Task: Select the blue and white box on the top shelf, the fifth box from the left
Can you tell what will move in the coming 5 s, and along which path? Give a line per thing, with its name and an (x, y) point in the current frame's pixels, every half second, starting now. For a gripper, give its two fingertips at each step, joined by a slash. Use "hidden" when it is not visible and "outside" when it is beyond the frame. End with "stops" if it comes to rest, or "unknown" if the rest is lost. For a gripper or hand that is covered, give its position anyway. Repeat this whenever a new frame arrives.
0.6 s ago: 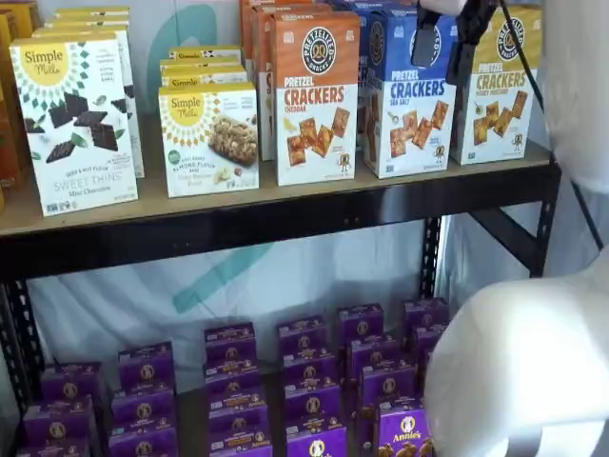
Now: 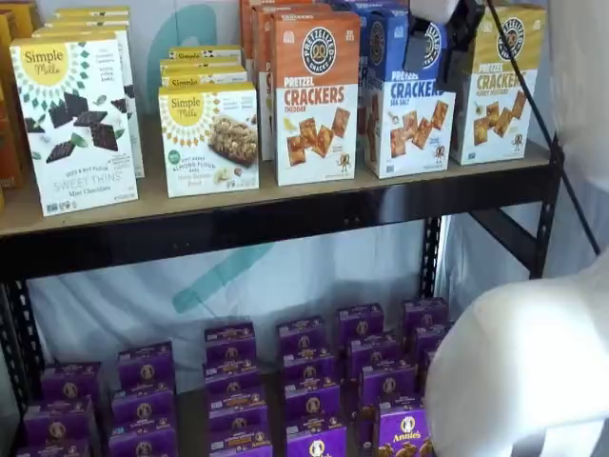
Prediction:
robot gripper: (412, 70)/(445, 89) (404, 44)/(424, 58) (396, 18)/(403, 28) (394, 11)/(405, 25) (393, 7)/(406, 25) (393, 16)/(407, 33) (395, 24)/(410, 42) (398, 33)/(416, 51) (400, 38)/(417, 55) stops

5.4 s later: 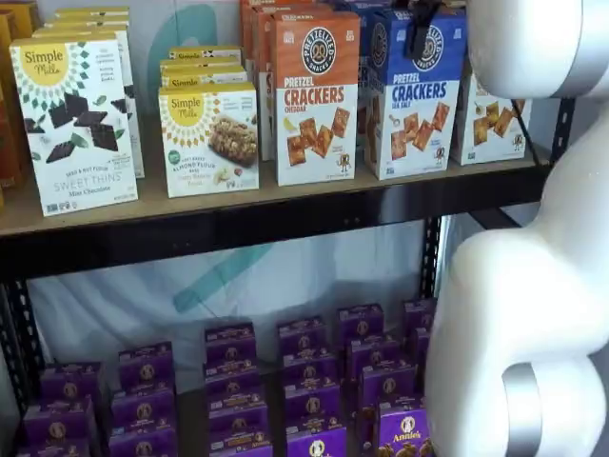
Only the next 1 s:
blue and white pretzel crackers box: (415, 93) (418, 92) (427, 88)
robot gripper: (402, 45)/(413, 57) (406, 43)/(417, 55) (416, 38)/(426, 49)

